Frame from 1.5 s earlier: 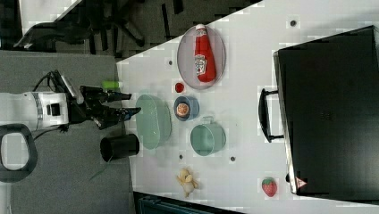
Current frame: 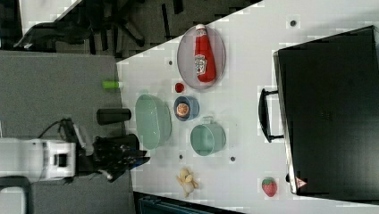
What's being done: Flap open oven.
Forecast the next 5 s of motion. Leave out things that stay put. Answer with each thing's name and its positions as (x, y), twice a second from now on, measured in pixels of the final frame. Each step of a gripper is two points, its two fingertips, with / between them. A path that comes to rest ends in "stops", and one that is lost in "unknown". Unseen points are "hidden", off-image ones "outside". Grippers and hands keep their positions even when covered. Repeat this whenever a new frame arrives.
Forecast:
blue oven door with black handle: (280, 114) (280, 114) (280, 114) (280, 114) (280, 114) (279, 114) (277, 114) (273, 114) (269, 114) stops
black robot gripper: (146, 153)/(150, 158) (186, 139)/(187, 144) (226, 125)/(223, 129) (250, 121)/(246, 124) (269, 120)/(265, 122) (280, 119)/(276, 121) (277, 118)/(275, 120) (270, 117)/(268, 119) (259, 117)/(257, 118) (257, 121)/(256, 123) (233, 116)/(233, 119)

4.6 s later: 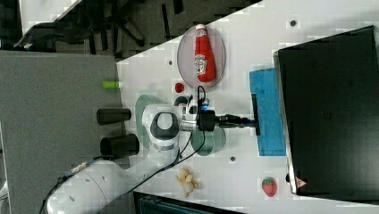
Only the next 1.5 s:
black robot gripper: (257, 122)/(256, 125) (224, 114)/(224, 117) (191, 105)/(192, 109) (158, 97)/(161, 101)

